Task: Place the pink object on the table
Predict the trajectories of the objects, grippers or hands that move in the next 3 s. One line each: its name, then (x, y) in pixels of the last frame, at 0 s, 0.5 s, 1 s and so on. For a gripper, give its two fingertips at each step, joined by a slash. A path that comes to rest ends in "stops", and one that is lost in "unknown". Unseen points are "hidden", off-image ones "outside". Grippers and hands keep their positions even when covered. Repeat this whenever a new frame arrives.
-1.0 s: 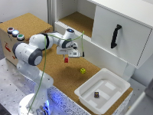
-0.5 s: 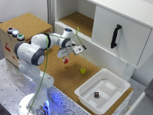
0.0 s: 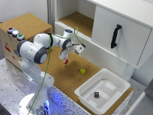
gripper: (68, 57)/(66, 59) (69, 58)/(67, 59) (72, 56)/(67, 58) (74, 55)/(66, 57) (78, 59)/(69, 58) (84, 66)/(76, 61) (87, 68)/(80, 64)

